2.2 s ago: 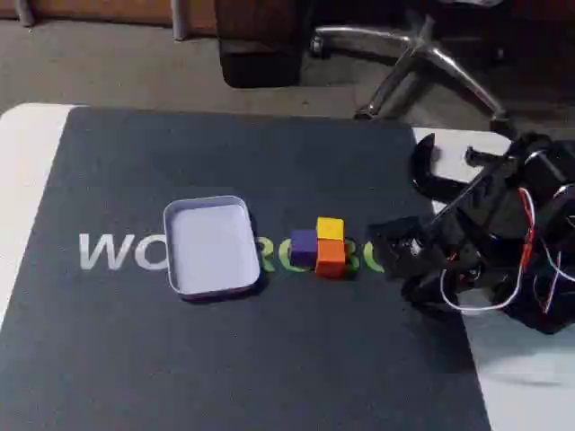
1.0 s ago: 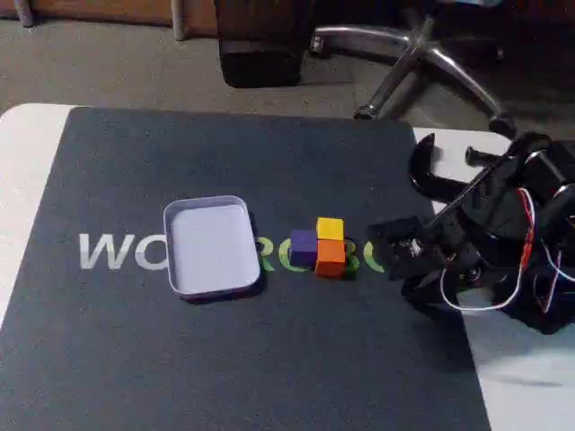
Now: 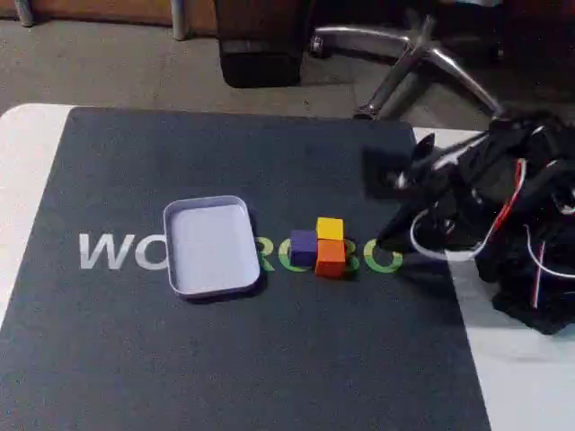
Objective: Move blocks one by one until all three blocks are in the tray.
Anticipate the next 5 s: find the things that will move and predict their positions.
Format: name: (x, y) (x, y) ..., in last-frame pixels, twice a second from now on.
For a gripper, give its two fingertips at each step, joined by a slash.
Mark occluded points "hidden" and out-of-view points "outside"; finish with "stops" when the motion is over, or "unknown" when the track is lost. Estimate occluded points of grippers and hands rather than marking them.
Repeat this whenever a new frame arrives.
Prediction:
purple cube: (304, 248) (304, 248) (304, 248) (304, 248) (304, 248) (304, 248) (304, 248) (303, 252) (299, 269) (296, 277) (296, 277)
gripper: (379, 248)/(379, 248) (415, 216)/(415, 216) (362, 204)/(362, 204) (376, 208)/(376, 208) (352, 215)/(352, 216) (323, 218)/(323, 218) (308, 215)/(308, 215) (308, 228)/(308, 228) (305, 251)/(305, 251) (308, 255)/(308, 255) (308, 231)/(308, 231)

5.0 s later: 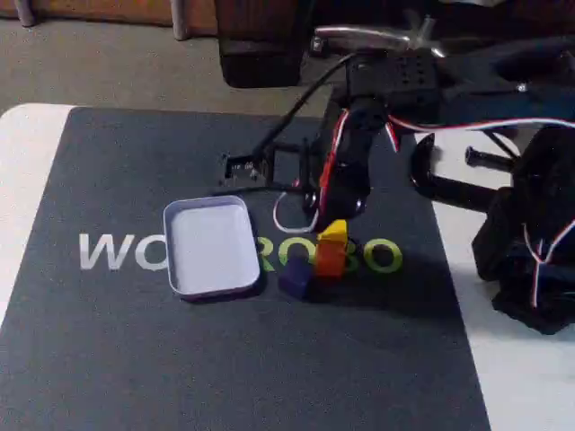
yellow cube: (332, 237) (332, 237) (332, 237) (332, 237) (331, 234) (326, 225) (319, 220) (304, 227) (272, 236) (241, 245) (216, 252)
orange cube: (331, 259) (331, 259) (331, 259) (331, 259) (327, 258) (316, 258) stops
gripper: (308, 231)/(308, 231) (346, 205)/(345, 228) (358, 203)/(360, 233) (347, 214)/(363, 248) (308, 219)/(336, 250) (313, 210)/(340, 233) (318, 205)/(334, 218) (304, 216)/(317, 235) (236, 218)/(230, 235) (223, 224)/(212, 257) (271, 193)/(285, 229)

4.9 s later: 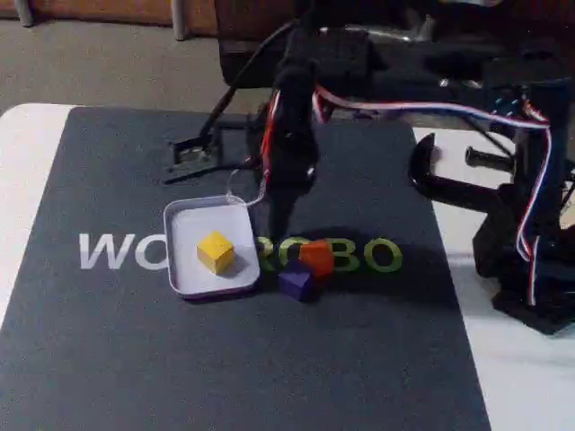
yellow cube: (216, 252) (216, 252) (216, 252) (216, 252) (216, 252) (216, 252) (216, 252) (216, 252) (202, 252) stops
orange cube: (316, 258) (316, 258) (316, 258) (316, 258) (316, 258) (314, 257) (297, 253) (270, 246) (211, 236) (205, 233) (208, 233)
gripper: (264, 204)/(273, 241) (291, 182)/(318, 213) (315, 196)/(342, 228) (319, 212)/(345, 246) (332, 225)/(357, 259) (315, 240)/(337, 275) (308, 244)/(320, 263) (280, 241)/(284, 262) (218, 232)/(212, 250) (221, 230)/(215, 253) (253, 220)/(255, 257)

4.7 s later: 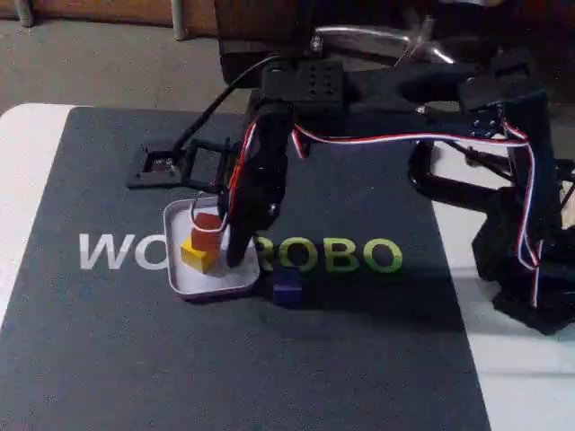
purple cube: (287, 286) (287, 286) (287, 286) (287, 286) (287, 286) (286, 286) (279, 285) (276, 284) stops
gripper: (234, 230)/(229, 262) (263, 210)/(273, 246) (283, 212)/(301, 247) (286, 237)/(305, 275) (288, 255)/(306, 294) (283, 258)/(302, 297) (285, 273)/(304, 307) (287, 264)/(287, 264) (289, 273)/(305, 303) (292, 282)/(310, 323) (283, 268)/(292, 316)

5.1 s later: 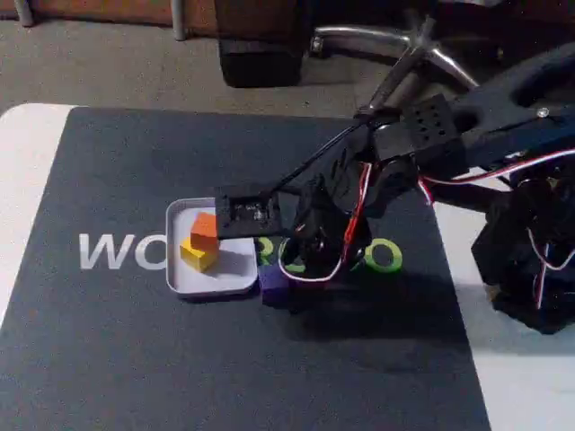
yellow cube: (199, 251) (199, 251) (199, 251) (197, 250) (195, 251) (189, 259) stops
orange cube: (207, 232) (207, 232) (207, 232) (206, 233) (206, 231) (206, 223) (199, 212) stops
purple cube: (274, 284) (273, 285) (272, 277) (256, 228) (240, 206) (222, 193) (223, 200) (236, 235) stops
gripper: (281, 268)/(290, 316) (258, 277)/(263, 323) (257, 270)/(259, 293) (243, 229)/(239, 247) (228, 204)/(219, 222) (209, 189)/(199, 206) (208, 190)/(198, 207) (208, 199)/(196, 228) (243, 212)/(237, 244) (298, 247)/(304, 282) (344, 270)/(357, 307)

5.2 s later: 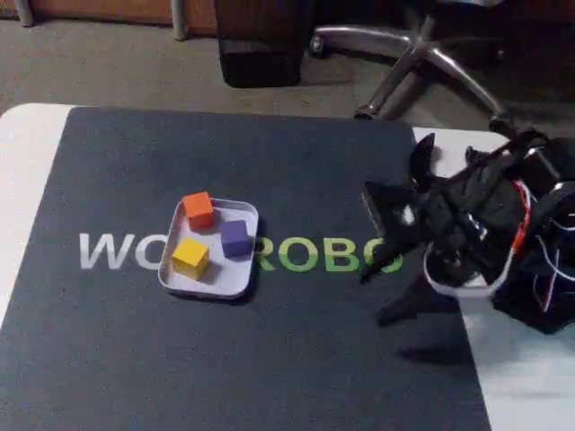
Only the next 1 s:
gripper: (362, 286)/(379, 323) (407, 306)/(409, 308) (409, 304)/(411, 307)

